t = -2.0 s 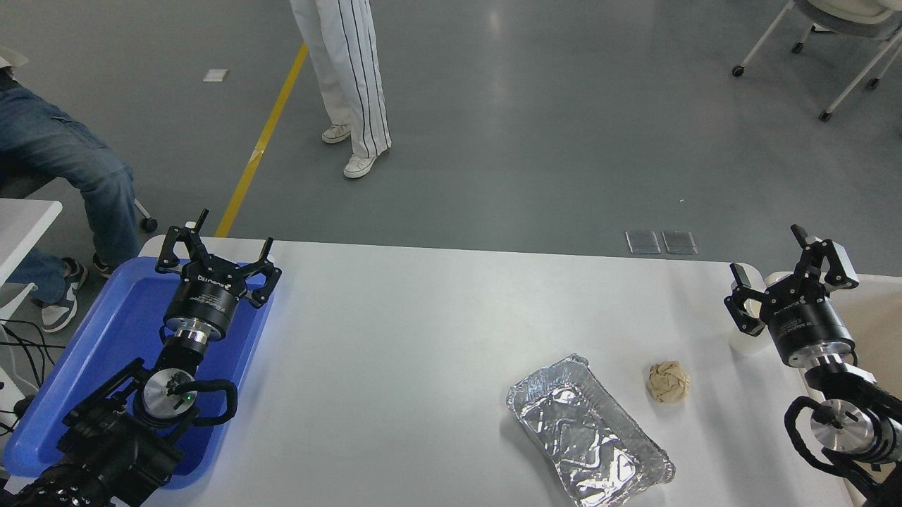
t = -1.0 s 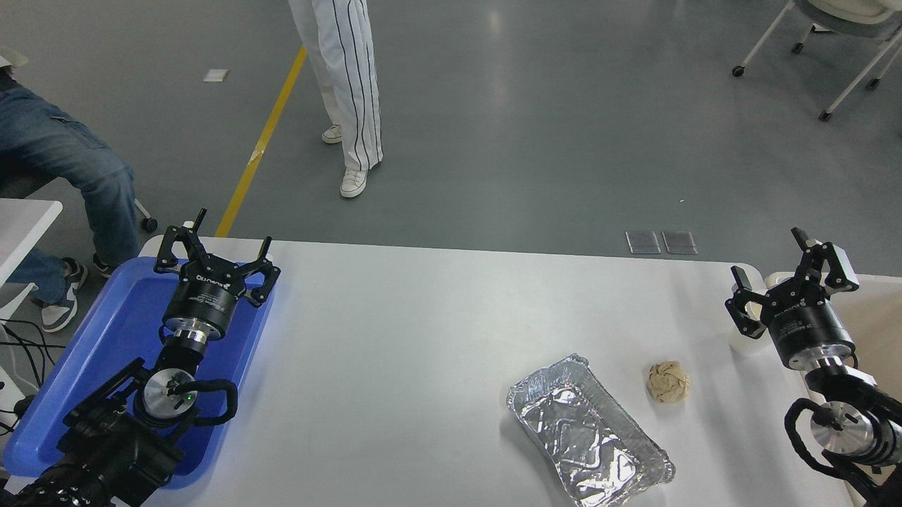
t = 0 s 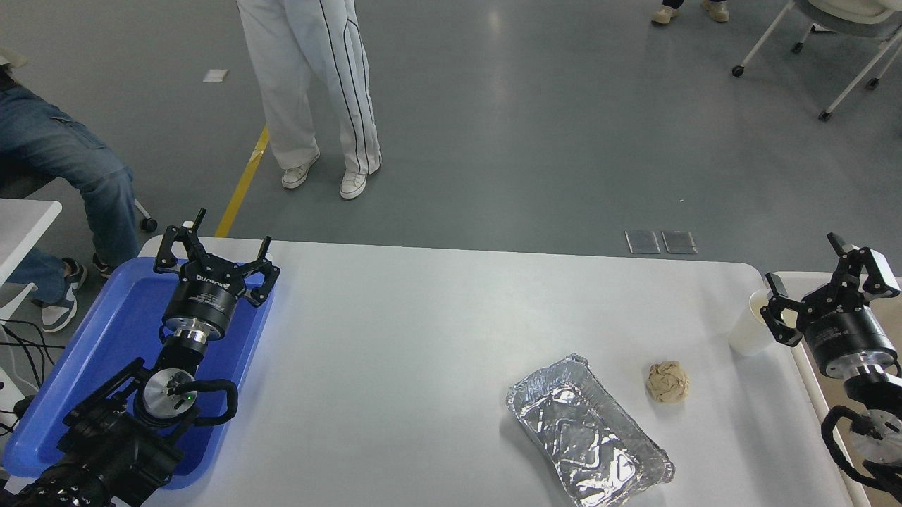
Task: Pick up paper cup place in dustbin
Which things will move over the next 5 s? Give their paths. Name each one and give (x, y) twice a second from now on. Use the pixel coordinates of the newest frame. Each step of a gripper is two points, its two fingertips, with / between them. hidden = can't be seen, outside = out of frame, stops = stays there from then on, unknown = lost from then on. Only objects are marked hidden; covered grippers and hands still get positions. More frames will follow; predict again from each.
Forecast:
robot's right gripper: (834, 235)/(778, 273) (825, 250)/(794, 302) (829, 264)/(823, 322) (798, 306)/(815, 362) (770, 327)/(815, 368) (799, 289)/(870, 305) (790, 237)/(867, 233) (725, 195)/(798, 187) (682, 207)/(750, 205) (711, 248)/(779, 232) (708, 232)/(773, 231)

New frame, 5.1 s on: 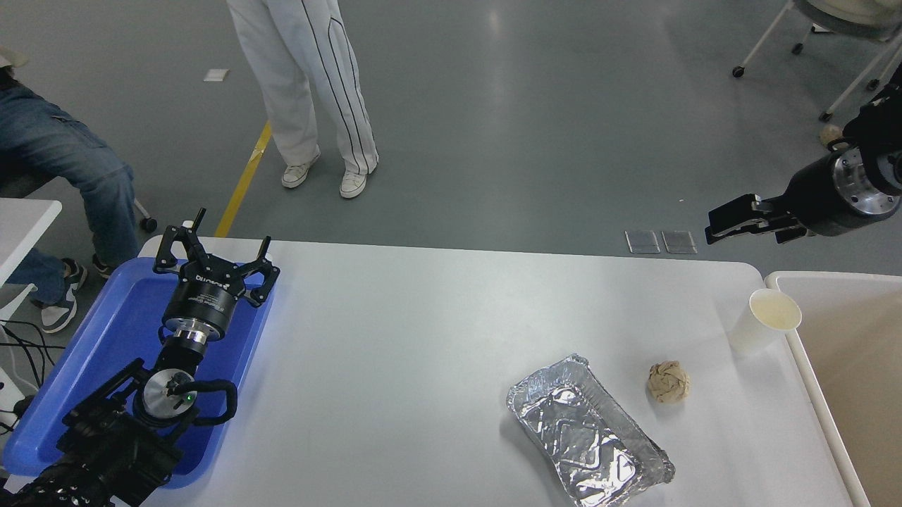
white paper cup: (764, 321) (764, 321) (764, 321) (764, 321) (764, 321) (764, 321) (763, 321) (759, 321) (752, 322) (757, 316) (771, 286)
robot's right gripper: (712, 236)/(777, 235) (739, 264)/(801, 268) (753, 275)/(813, 282) (765, 291)/(824, 303) (777, 298)/(836, 314) (781, 307)/(840, 327) (775, 307)/(824, 326) (777, 318)/(789, 323) (777, 324)/(777, 324) (790, 321)/(790, 321) (806, 288)/(806, 288)

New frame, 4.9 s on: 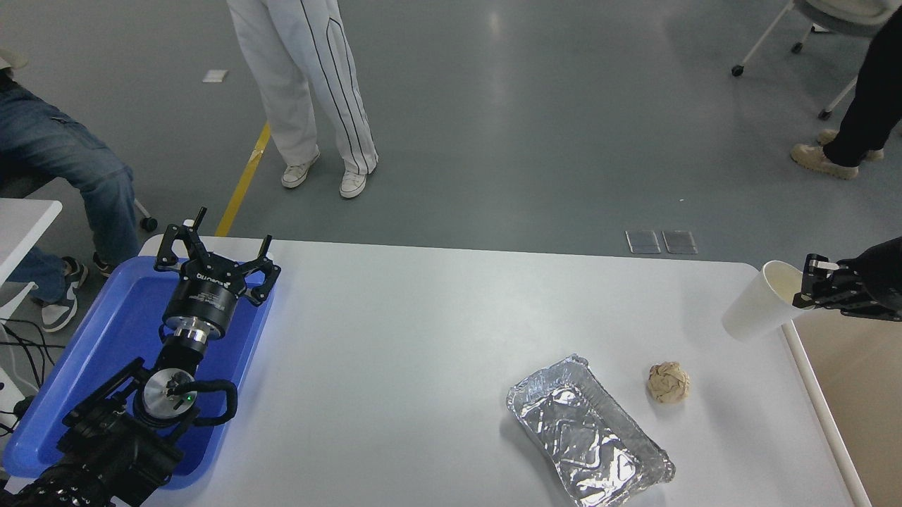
white paper cup: (765, 300) (804, 211) (848, 140) hidden hidden hidden hidden hidden (900, 380) (898, 384) hidden
robot's right gripper: (799, 298)/(799, 298) (848, 191)/(848, 191) (890, 117)/(890, 117) outside outside outside outside outside outside outside outside

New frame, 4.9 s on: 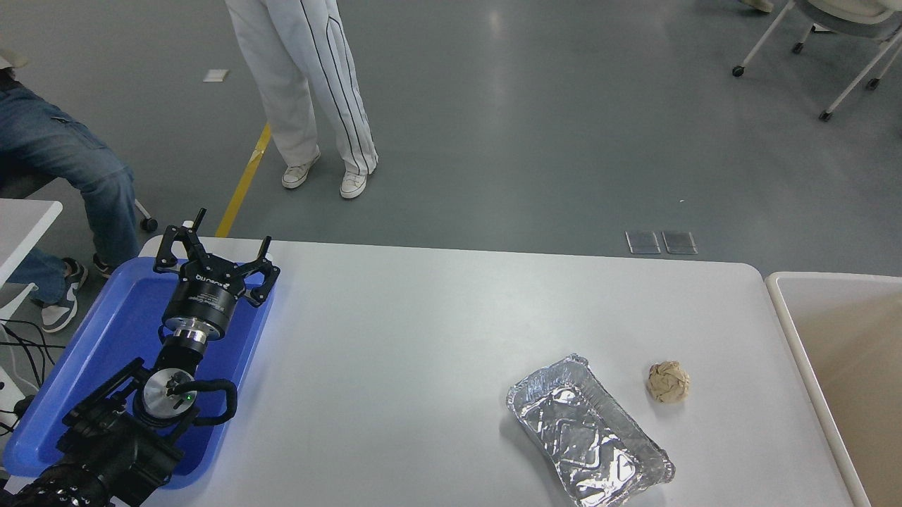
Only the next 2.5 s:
robot's right gripper: outside outside outside (867, 368)/outside (822, 320)/outside (751, 263)/(832, 264)

